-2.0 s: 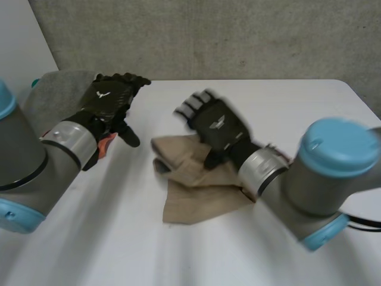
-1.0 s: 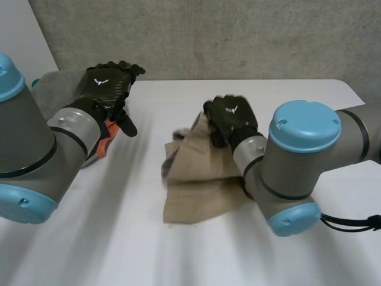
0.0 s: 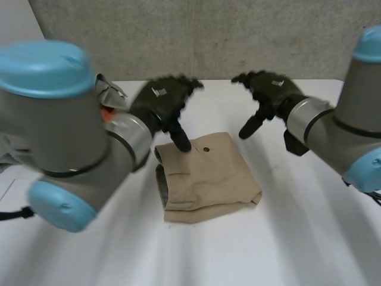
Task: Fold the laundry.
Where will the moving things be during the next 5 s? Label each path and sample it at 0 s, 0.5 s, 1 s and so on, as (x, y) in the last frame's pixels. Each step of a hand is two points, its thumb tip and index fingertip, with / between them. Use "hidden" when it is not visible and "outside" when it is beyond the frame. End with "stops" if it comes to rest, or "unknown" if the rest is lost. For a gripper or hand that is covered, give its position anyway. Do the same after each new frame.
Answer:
tan shorts: (205, 179) (210, 181) (207, 180) (213, 169) (290, 140) (351, 118) stops
gray towel: (61, 119) (61, 119) (61, 119) (61, 119) (61, 119) (61, 119) (61, 120) (112, 139) (197, 169) (231, 181) (231, 181)
left robot hand: (186, 148)/(202, 86) (180, 203)/(188, 154) (188, 158)/(226, 91) (202, 186)/(252, 112) (211, 174)/(258, 95) (199, 158)/(237, 82) (105, 121)/(115, 79) (113, 124)/(121, 87) (191, 155)/(213, 102) (159, 157)/(176, 93) (121, 170)/(136, 129)
right robot hand: (243, 136)/(233, 80) (240, 188)/(222, 144) (261, 189)/(252, 136) (244, 173)/(238, 150) (318, 151)/(316, 134) (364, 139)/(362, 121) (295, 167)/(276, 125) (281, 169)/(261, 116) (304, 154)/(292, 99) (296, 181)/(272, 128) (243, 170)/(208, 129)

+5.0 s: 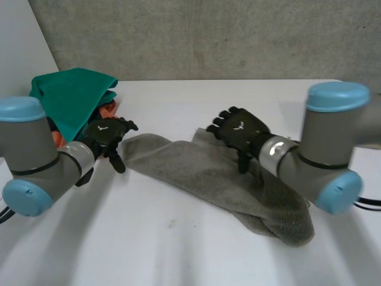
gray towel: (231, 181) (223, 163) (220, 137) (216, 110) (211, 96) (200, 130) (189, 150) (187, 135) (199, 100) (205, 97) (205, 67)
left robot hand: (121, 170)/(136, 129) (113, 164)/(126, 113) (116, 113)/(127, 77) (119, 62)/(128, 42) (121, 30)/(128, 22) (117, 75)/(124, 63) (113, 102)/(118, 87) (94, 96)/(97, 78) (67, 87)/(69, 64) (88, 45)/(95, 32) (102, 79)/(104, 66)
right robot hand: (243, 170)/(208, 129) (214, 120)/(200, 104) (230, 93)/(219, 74) (247, 66)/(237, 45) (259, 56)/(249, 29) (255, 115)/(233, 71) (258, 160)/(231, 120) (297, 117)/(282, 95) (375, 42)/(364, 21) (332, 45)/(324, 29) (312, 71)/(306, 52)

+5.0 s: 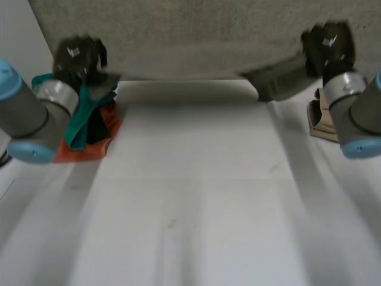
gray towel: (205, 67) (212, 163) (208, 187) (207, 177) (211, 178) (211, 184) (211, 186) (196, 189) (185, 191) stops
left robot hand: (102, 79)/(104, 66) (96, 189)/(112, 172) (105, 194)/(125, 162) (114, 165)/(132, 120) (115, 162)/(133, 110) (115, 162)/(133, 107) (140, 176)/(162, 117) (132, 174)/(153, 113) (132, 175)/(156, 111) (158, 188)/(194, 120) (183, 201)/(232, 130)
right robot hand: (312, 71)/(306, 52) (330, 166)/(309, 146) (316, 167)/(297, 142) (319, 160)/(306, 134) (321, 189)/(307, 165) (215, 210)/(198, 186) (241, 211)/(223, 186) (221, 220)/(189, 185) (181, 234)/(144, 191) (188, 240)/(157, 197) (194, 247)/(170, 203)

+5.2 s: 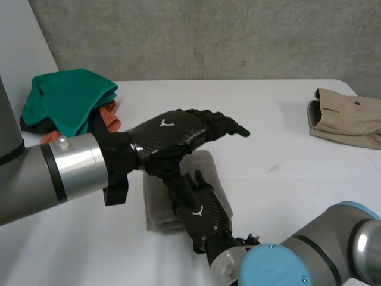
gray towel: (185, 191) (246, 134) (306, 77) (348, 67) (356, 104) (357, 105) stops
green towel: (68, 105) (68, 105) (68, 105) (68, 105) (67, 98) (66, 80) (65, 63) (89, 78) (151, 143) (189, 176) (190, 164)
left robot hand: (193, 206)/(248, 134) (190, 178)/(239, 101) (188, 149)/(230, 68) (191, 139)/(231, 58) (178, 135)/(214, 67) (125, 97)/(149, 49) (72, 58)/(84, 32) (57, 54)/(63, 30) (100, 102)/(107, 51) (126, 130)/(134, 71) (126, 130)/(134, 88)
right robot hand: (196, 249)/(175, 206) (258, 173)/(243, 140) (319, 98)/(311, 74) (359, 82)/(358, 51) (354, 131)/(355, 80) (327, 141)/(320, 90) (300, 152)/(286, 101) (278, 166)/(258, 114) (262, 188)/(242, 132) (253, 180)/(235, 127) (253, 127)/(242, 90)

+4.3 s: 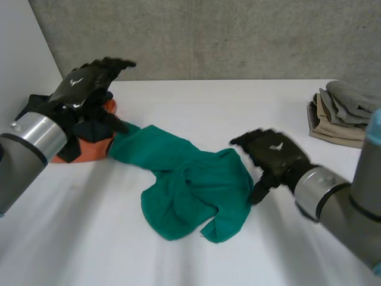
green towel: (188, 181) (189, 169) (191, 157) (187, 125) (170, 63) (183, 178) (184, 177) (187, 172) (189, 167) (192, 163) (192, 163)
left robot hand: (126, 130)/(134, 64) (126, 130)/(134, 81) (126, 129)/(134, 98) (121, 110)/(127, 92) (106, 69)/(105, 43) (120, 212)/(139, 153) (107, 215)/(127, 168) (109, 215)/(129, 165) (110, 214)/(131, 163) (113, 208)/(133, 161) (120, 180)/(131, 158)
right robot hand: (253, 201)/(232, 142) (253, 148)/(239, 105) (253, 96)/(246, 67) (257, 44)/(255, 30) (270, 41)/(258, 29) (264, 186)/(232, 141) (260, 178)/(245, 134) (265, 180)/(245, 136) (269, 181)/(246, 139) (275, 182)/(249, 140) (281, 183)/(263, 137)

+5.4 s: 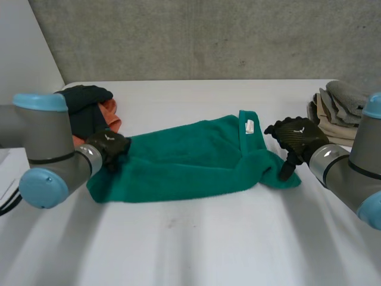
green towel: (192, 162) (192, 164) (191, 164) (190, 155) (194, 120) (199, 71) (204, 22) (213, 105) (226, 144) (228, 147) (223, 142)
left robot hand: (114, 170)/(126, 154) (118, 173)/(129, 157) (109, 173)/(120, 155) (105, 135)/(113, 120) (97, 90)/(104, 78) (85, 55)/(92, 45) (73, 20)/(80, 12) (100, 112)/(105, 99) (100, 124)/(106, 111) (98, 112)/(103, 100) (100, 95)/(104, 83)
right robot hand: (283, 178)/(266, 132) (277, 189)/(259, 144) (280, 189)/(261, 144) (277, 183)/(260, 142) (284, 146)/(270, 113) (298, 92)/(289, 66) (313, 38)/(308, 19) (294, 130)/(287, 101) (329, 167)/(317, 130) (324, 181)/(309, 144) (312, 207)/(301, 173)

